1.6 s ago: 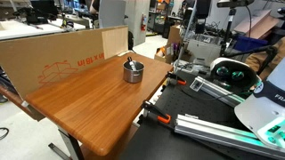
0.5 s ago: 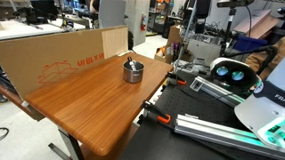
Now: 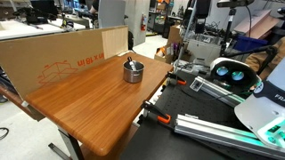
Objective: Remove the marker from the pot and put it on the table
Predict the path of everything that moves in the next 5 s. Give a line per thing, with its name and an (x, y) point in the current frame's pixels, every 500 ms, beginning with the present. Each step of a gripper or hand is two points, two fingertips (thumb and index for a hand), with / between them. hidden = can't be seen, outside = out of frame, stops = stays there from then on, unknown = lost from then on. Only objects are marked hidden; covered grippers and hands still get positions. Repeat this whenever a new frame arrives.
human hand: outside outside outside outside outside outside outside (257, 24)/(250, 24) (271, 10)/(263, 10) (281, 25)/(275, 26) (283, 28)/(278, 29)

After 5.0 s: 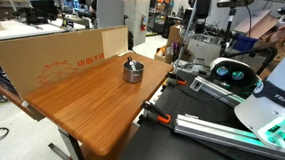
black and white marker: (133, 67) (133, 67) (133, 67) (133, 67) (133, 67) (133, 67) (133, 67) (133, 67) (130, 60) (130, 51) (141, 51)
human hand: (283, 28)/(278, 29) (271, 31)/(264, 31) (258, 34)/(250, 34) (245, 38)/(237, 37) (236, 43)/(230, 43) (235, 45)/(228, 45) (234, 45)/(228, 45) (234, 43)/(227, 44) (234, 36)/(228, 37) (234, 34)/(229, 34) (231, 45)/(226, 45)
gripper: (200, 25)/(199, 32) (200, 25)/(199, 32) (184, 28)/(176, 34) (165, 38)/(152, 43) (150, 45)/(135, 49) (142, 55)/(126, 59) (136, 57)/(124, 61) (131, 59)/(128, 59) (130, 55)/(126, 55) (125, 35)/(122, 34) (139, 39)/(136, 39)

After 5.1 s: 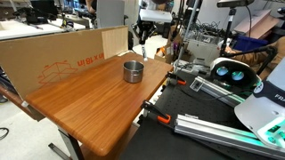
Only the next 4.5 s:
black and white marker: (144, 51) (147, 57) (151, 63) (154, 69) stops
gripper: (143, 43)/(140, 43) (152, 54)/(149, 55) (150, 62)/(148, 63) (150, 63)/(145, 65) (151, 59)/(138, 61) (144, 44)/(130, 45) (144, 38)/(130, 39) stops

